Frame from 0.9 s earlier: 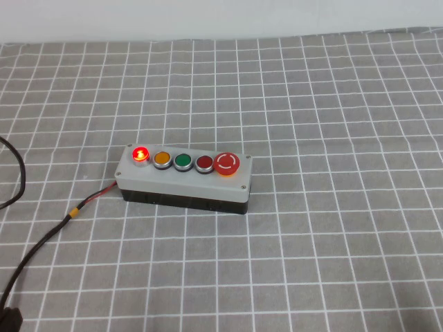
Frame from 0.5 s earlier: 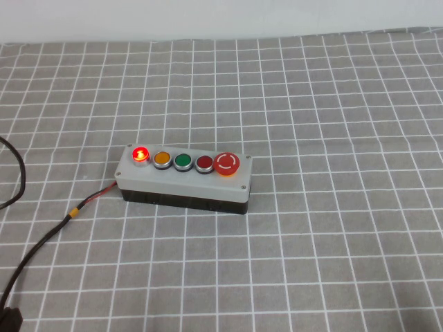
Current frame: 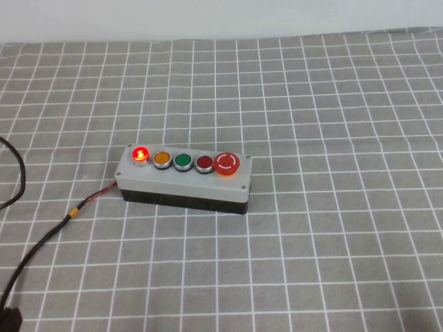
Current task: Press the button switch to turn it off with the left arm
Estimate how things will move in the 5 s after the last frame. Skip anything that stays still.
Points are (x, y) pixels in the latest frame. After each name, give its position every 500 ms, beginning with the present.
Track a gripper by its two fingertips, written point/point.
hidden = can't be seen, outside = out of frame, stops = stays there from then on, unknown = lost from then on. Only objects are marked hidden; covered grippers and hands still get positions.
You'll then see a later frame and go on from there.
left gripper: outside outside outside (50, 203)/(54, 201) (86, 178)/(90, 175) (126, 159)/(131, 155) (139, 162)/(143, 158) (139, 159)/(143, 156) (136, 154)/(140, 151) stops

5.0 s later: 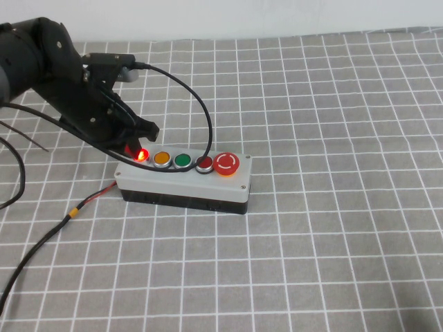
left gripper: (136, 157)/(140, 154) (120, 108)/(125, 104) (78, 131)/(82, 127) outside outside outside outside outside outside outside outside

